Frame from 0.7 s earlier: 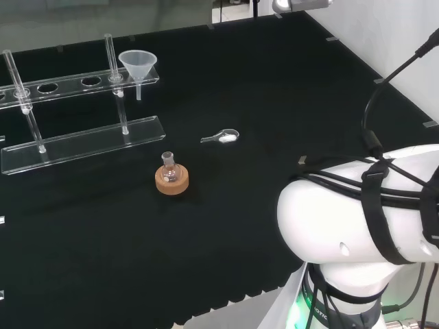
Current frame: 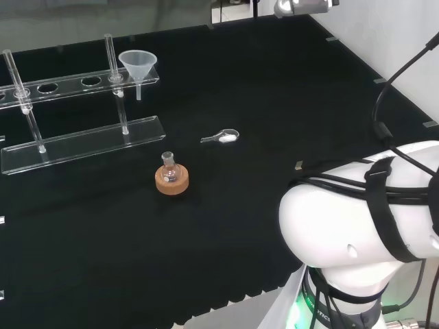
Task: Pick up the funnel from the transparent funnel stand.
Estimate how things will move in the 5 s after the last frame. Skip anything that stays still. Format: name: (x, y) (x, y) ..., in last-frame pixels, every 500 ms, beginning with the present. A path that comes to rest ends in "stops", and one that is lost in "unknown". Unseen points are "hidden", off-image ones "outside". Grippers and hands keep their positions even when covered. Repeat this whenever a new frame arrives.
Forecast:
robot's hand: outside outside outside outside outside outside (112, 6) (108, 22) (118, 30) (120, 40) (121, 49)

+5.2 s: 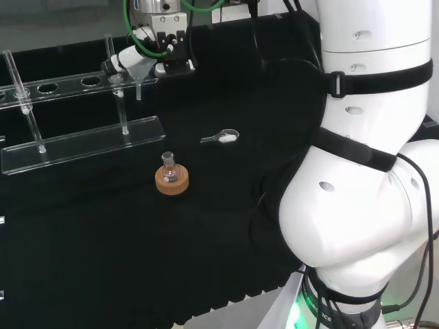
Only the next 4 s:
robot's hand: (122, 54) (123, 58) (123, 52) (127, 54) (136, 64) (139, 64) (142, 66) (141, 67) (141, 60)

